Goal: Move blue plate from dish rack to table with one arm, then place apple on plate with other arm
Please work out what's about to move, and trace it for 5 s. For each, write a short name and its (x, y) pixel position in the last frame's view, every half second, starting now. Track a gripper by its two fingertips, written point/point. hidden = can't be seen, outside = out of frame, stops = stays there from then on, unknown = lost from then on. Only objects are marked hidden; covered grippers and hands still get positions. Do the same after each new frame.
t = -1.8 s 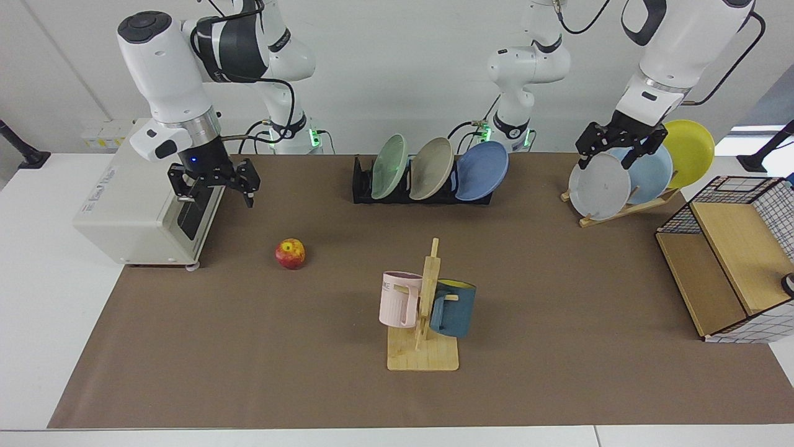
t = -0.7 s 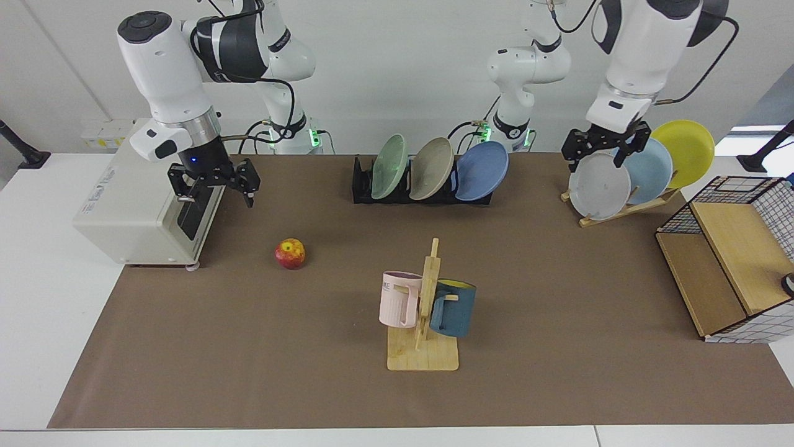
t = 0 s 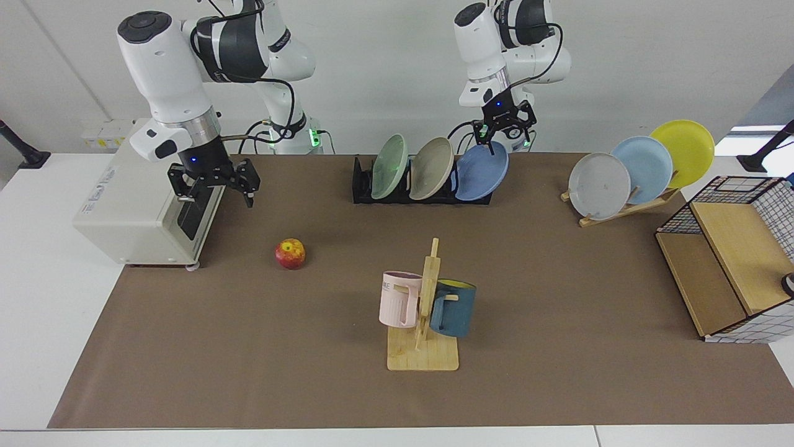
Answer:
blue plate: (480, 171) (480, 171) (480, 171) (480, 171) (480, 171) (481, 173) (485, 172) (495, 161) (517, 153) (521, 193) (445, 222)
red apple: (290, 253) (290, 253) (290, 253) (290, 253) (290, 253) (290, 253) (290, 253) (288, 251) (278, 242) (261, 223) (253, 215)
robot's left gripper: (494, 153)/(527, 141) (498, 163)/(530, 149) (495, 168)/(525, 155) (496, 170)/(522, 159) (500, 170)/(516, 162) (507, 168)/(511, 165) (506, 163)/(509, 162) (511, 143)/(513, 141) (555, 116)/(558, 115) (559, 182)/(562, 182) (481, 216)/(483, 216)
robot's right gripper: (206, 208)/(250, 205) (206, 208)/(250, 205) (206, 208)/(250, 205) (204, 208)/(248, 205) (240, 225)/(281, 224) (269, 253)/(305, 252) (274, 260)/(307, 259) (278, 261)/(304, 260) (269, 250)/(297, 249) (251, 232)/(281, 231) (243, 224)/(275, 223)

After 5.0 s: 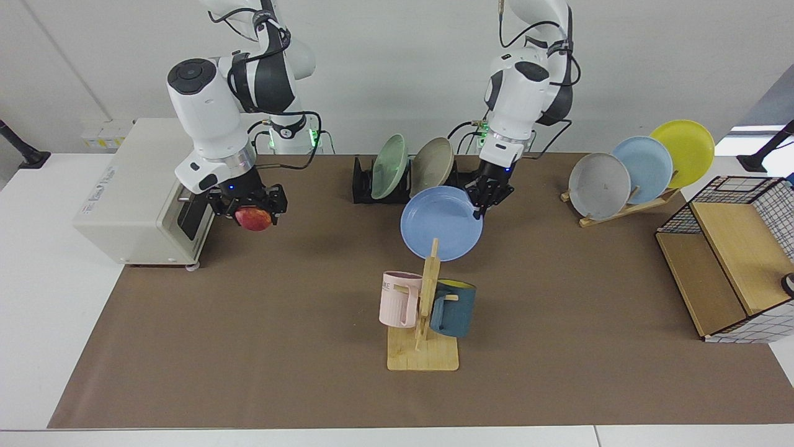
blue plate: (442, 223) (422, 228) (416, 228) stops
red apple: (253, 215) (253, 215) (253, 215) (253, 215) (253, 215) (268, 213) (340, 194) (395, 199) (412, 219) (413, 228) (413, 230)
robot's left gripper: (478, 217)/(480, 217) (456, 223)/(458, 223) (449, 225)/(451, 225) (446, 226)/(449, 226) (444, 220)/(470, 220) (498, 198)/(533, 194) (573, 178)/(611, 176) stops
robot's right gripper: (243, 224)/(275, 223) (243, 224)/(274, 223) (243, 224)/(274, 223) (243, 224)/(274, 223) (243, 224)/(274, 223) (250, 224)/(281, 222) (325, 206)/(355, 205) (384, 202)/(412, 204) (401, 226)/(426, 229) (398, 233)/(425, 236) (385, 222)/(420, 226)

